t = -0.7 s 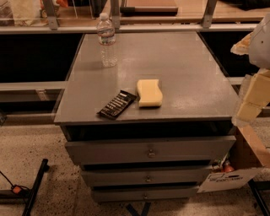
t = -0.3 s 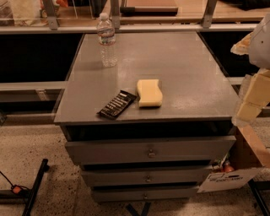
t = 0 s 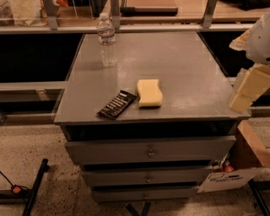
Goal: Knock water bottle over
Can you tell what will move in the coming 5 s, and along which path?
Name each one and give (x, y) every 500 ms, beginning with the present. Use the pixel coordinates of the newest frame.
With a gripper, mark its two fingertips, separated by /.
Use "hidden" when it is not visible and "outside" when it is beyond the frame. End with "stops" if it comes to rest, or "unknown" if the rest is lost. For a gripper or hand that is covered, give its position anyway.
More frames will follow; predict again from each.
robot gripper: (234, 110)/(230, 46) (212, 85)/(223, 28) (194, 71)/(212, 18) (177, 62)/(198, 13) (161, 54)/(180, 9) (146, 47)/(163, 7) (133, 47)/(151, 13) (121, 48)/(138, 18) (112, 49)/(128, 21) (105, 51)/(120, 24) (99, 53)/(115, 26)

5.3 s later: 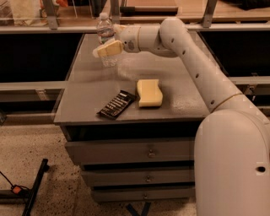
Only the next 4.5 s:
clear plastic water bottle: (107, 42) (106, 42) (105, 42) (114, 34) (124, 25) (132, 25) (143, 33) (153, 44) (157, 54) (156, 57)
robot gripper: (94, 54)/(112, 28) (95, 49)/(106, 33) (96, 45)/(100, 38) (104, 37)/(109, 30) (113, 30)/(118, 23) (124, 33)/(126, 25) (137, 43)/(138, 34) (148, 54)/(148, 45) (154, 65)/(154, 55) (153, 67)/(153, 57)

